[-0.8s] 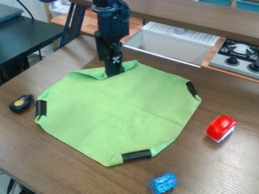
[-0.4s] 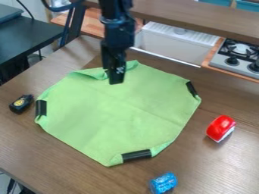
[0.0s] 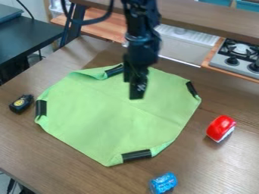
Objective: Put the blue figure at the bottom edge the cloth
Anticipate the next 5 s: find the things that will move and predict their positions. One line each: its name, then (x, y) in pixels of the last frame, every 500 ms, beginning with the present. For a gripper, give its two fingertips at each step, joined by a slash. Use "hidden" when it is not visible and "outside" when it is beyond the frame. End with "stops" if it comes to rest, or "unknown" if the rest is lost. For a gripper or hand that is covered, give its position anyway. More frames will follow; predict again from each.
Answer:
small blue can: (163, 183) (163, 183) (163, 183) (163, 183) (163, 184) (159, 174) (151, 156) (143, 137) (132, 120) (121, 101) (101, 107)
black robot gripper: (136, 98)/(131, 83) (162, 141)/(157, 119) (175, 175)/(172, 147) (172, 188)/(169, 158) (174, 192)/(168, 170) (172, 184)/(166, 168) (163, 168)/(158, 154) (152, 149)/(150, 137) (140, 130)/(139, 120) (130, 109)/(128, 100) (110, 115)/(108, 106)

